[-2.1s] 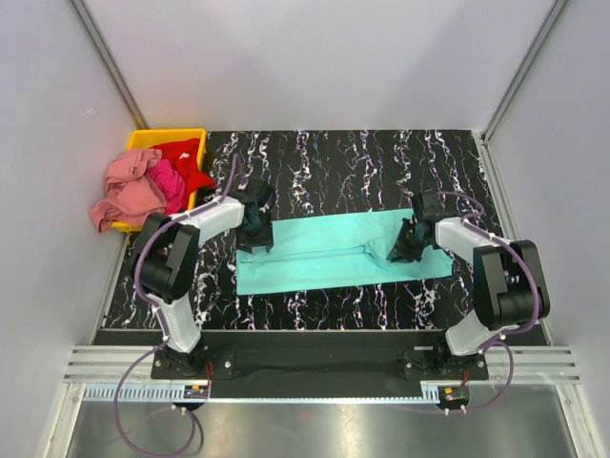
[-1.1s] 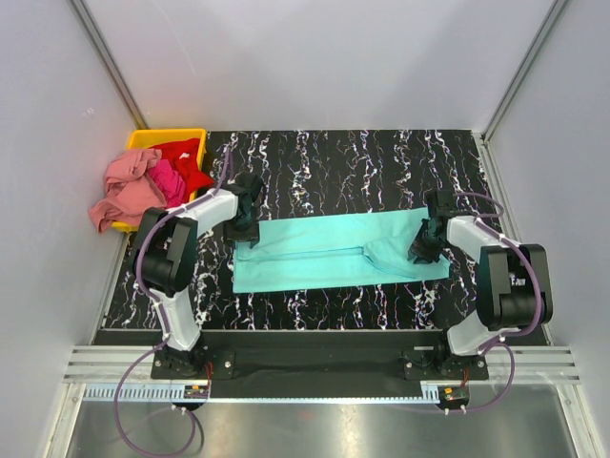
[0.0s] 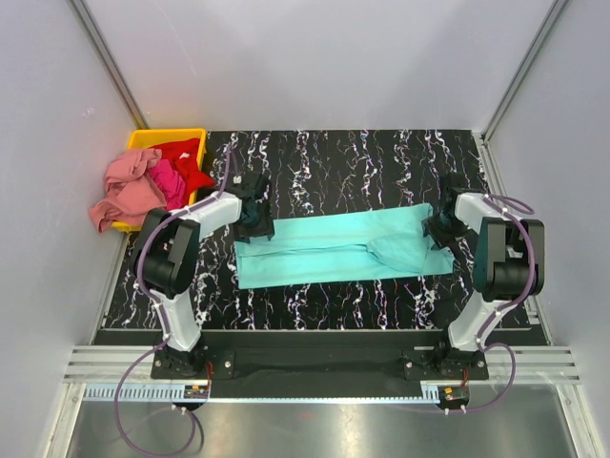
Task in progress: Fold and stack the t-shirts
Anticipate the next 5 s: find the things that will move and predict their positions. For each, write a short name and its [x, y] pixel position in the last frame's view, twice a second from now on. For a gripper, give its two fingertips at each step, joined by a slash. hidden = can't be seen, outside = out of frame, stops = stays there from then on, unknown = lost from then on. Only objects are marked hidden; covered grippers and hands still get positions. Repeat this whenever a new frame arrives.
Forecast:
turquoise t-shirt: [341, 247] [348, 232] [352, 220] [351, 222] [350, 224] [352, 223] [359, 218] [368, 210] stops
robot's left gripper: [249, 242]/[268, 238] [245, 221]/[267, 217] [250, 225]/[271, 224] [252, 238]/[266, 239] [244, 259]/[257, 259] [287, 241]/[304, 246] [289, 235]/[307, 240] [281, 233]/[300, 236] [275, 246]/[293, 248] [291, 252]/[300, 253] [277, 249]/[296, 249]
robot's right gripper: [426, 236]/[435, 249] [420, 198]/[431, 207] [410, 161]/[426, 168] [400, 200]/[414, 214] [433, 197]/[445, 212] [439, 184]/[444, 190] [443, 174]/[443, 174] [444, 146]/[449, 155] [432, 178]/[443, 193] [413, 203]/[425, 215] [413, 202]/[425, 214]

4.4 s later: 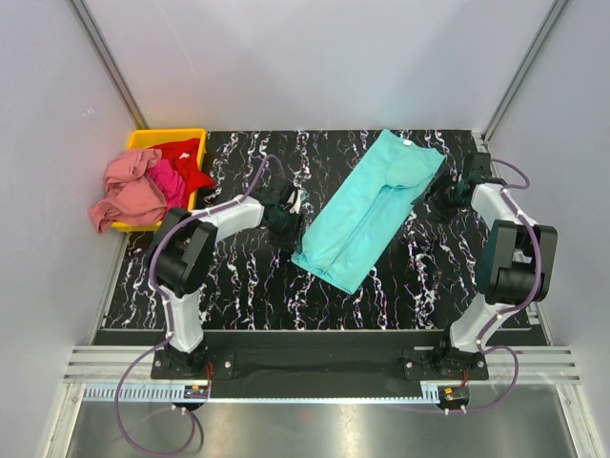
turquoise t-shirt: [368, 210] [368, 210] [368, 210] [368, 210] [353, 233] [347, 243] [346, 232] stops
robot's left gripper: [290, 251]/[301, 252] [277, 249]/[296, 250] [285, 247]/[304, 248] [293, 253]/[297, 254] [284, 288]/[284, 288] [289, 313]/[301, 310] [293, 268]/[313, 266] [305, 261]/[323, 261] [311, 277]/[327, 277] [301, 305]/[317, 303] [295, 305]/[311, 304]
robot's right gripper: [413, 203]/[425, 216] [413, 202]/[425, 214] [413, 202]/[425, 214] [413, 200]/[426, 211] [408, 196]/[419, 206] [401, 180]/[407, 186] [383, 160]/[383, 160] [379, 151]/[388, 160] [385, 226]/[385, 226] [376, 286]/[376, 286] [382, 278]/[389, 285]

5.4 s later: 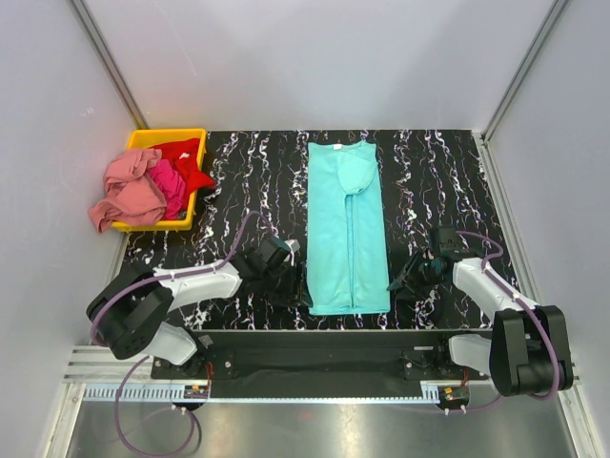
turquoise t-shirt: [347, 229] [347, 229] [346, 230] [345, 231] [341, 234] [339, 235] [339, 235] [339, 235] [340, 238] [339, 231] [338, 215]
robot's left gripper: [297, 305]/[312, 304] [302, 306]/[311, 304] [305, 307]/[305, 307] [303, 308]/[303, 308] [291, 310]/[291, 310] [284, 309]/[295, 307] [289, 310]/[298, 308] [295, 310]/[297, 309] [301, 313]/[301, 313] [309, 300]/[309, 300] [308, 247]/[308, 247]
robot's right gripper: [388, 288]/[397, 296] [386, 291]/[397, 301] [384, 297]/[396, 306] [383, 297]/[393, 305] [374, 302]/[387, 311] [372, 307]/[382, 314] [377, 314]/[377, 314] [374, 313]/[379, 316] [378, 317]/[378, 317] [376, 299]/[376, 299] [364, 250]/[364, 250]

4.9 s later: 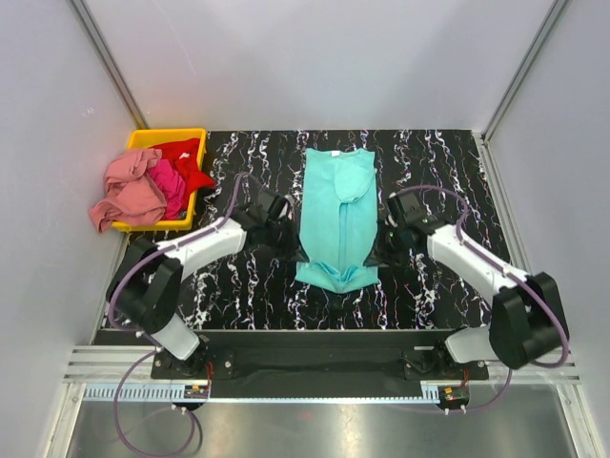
turquoise t-shirt: [338, 219] [338, 205] [339, 199] [339, 193] [338, 190] [338, 189] [338, 186] stops
robot's left gripper: [308, 260]/[308, 260] [305, 225]/[305, 225] [309, 208]/[309, 208] [311, 194]/[311, 194] [308, 186]/[308, 186] [311, 180]/[311, 180] [307, 175]/[310, 173] [280, 181]/[294, 172] [292, 212]/[306, 207] [297, 212]/[309, 209] [300, 213]/[311, 211]
robot's right gripper: [366, 264]/[366, 264] [371, 220]/[371, 220] [369, 207]/[369, 207] [368, 197]/[368, 197] [372, 188]/[372, 188] [373, 189]/[373, 189] [373, 182]/[373, 182] [371, 170]/[385, 176] [367, 210]/[380, 215] [366, 216]/[378, 221] [366, 224]/[376, 228]

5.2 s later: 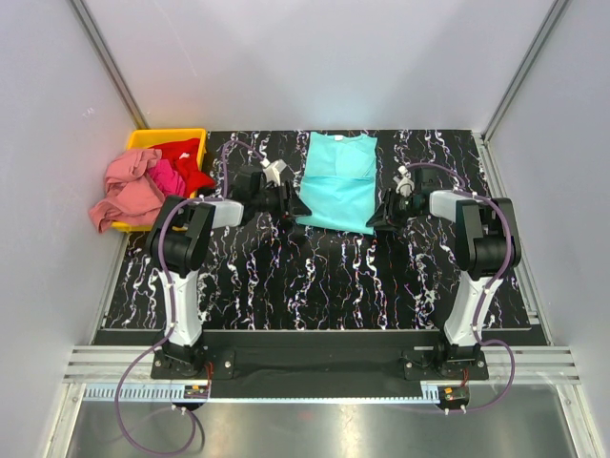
turquoise t-shirt: [338, 183] [339, 187] [337, 207] [329, 230] [329, 230] [329, 230] [329, 230] [332, 229] [336, 228] stops
robot's left gripper: [301, 213]/[311, 211] [304, 217]/[304, 217] [293, 242]/[293, 242] [274, 267]/[290, 261] [285, 224]/[297, 220] [293, 222]/[298, 220] [299, 208]/[300, 207] [296, 200]/[307, 197] [294, 199]/[302, 197] [281, 200]/[291, 196] [305, 223]/[314, 220]
robot's right gripper: [368, 225]/[373, 227] [371, 233]/[371, 233] [369, 258]/[369, 258] [368, 277]/[376, 282] [365, 231]/[377, 234] [364, 231]/[368, 231] [365, 237]/[365, 237] [369, 236]/[369, 236] [372, 234]/[372, 234] [378, 222]/[382, 223] [372, 231]/[374, 232]

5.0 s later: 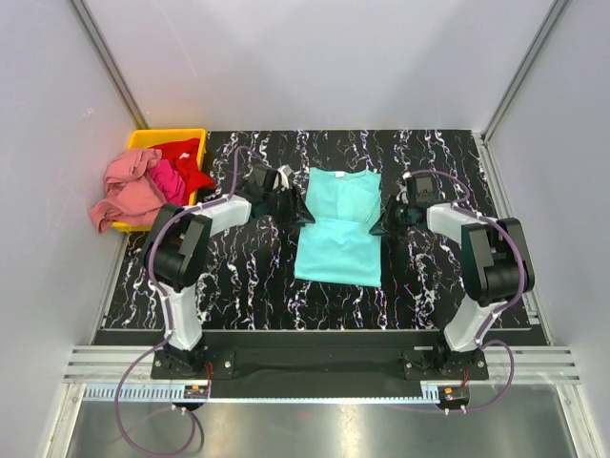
robot's left gripper: [305, 223]/[314, 220] [300, 225]/[312, 220] [309, 229]/[319, 226] [299, 271]/[309, 269] [298, 270]/[308, 268] [293, 260]/[308, 255] [299, 215]/[312, 209] [297, 213]/[309, 207] [289, 207]/[305, 200] [268, 250]/[286, 246] [274, 264]/[288, 261]
robot's right gripper: [372, 231]/[374, 232] [376, 235]/[381, 237] [351, 249]/[351, 249] [346, 281]/[346, 281] [351, 282]/[351, 282] [364, 274]/[365, 274] [343, 220]/[344, 220] [357, 223]/[358, 224] [363, 204]/[377, 212] [358, 268]/[374, 278] [359, 276]/[371, 283]

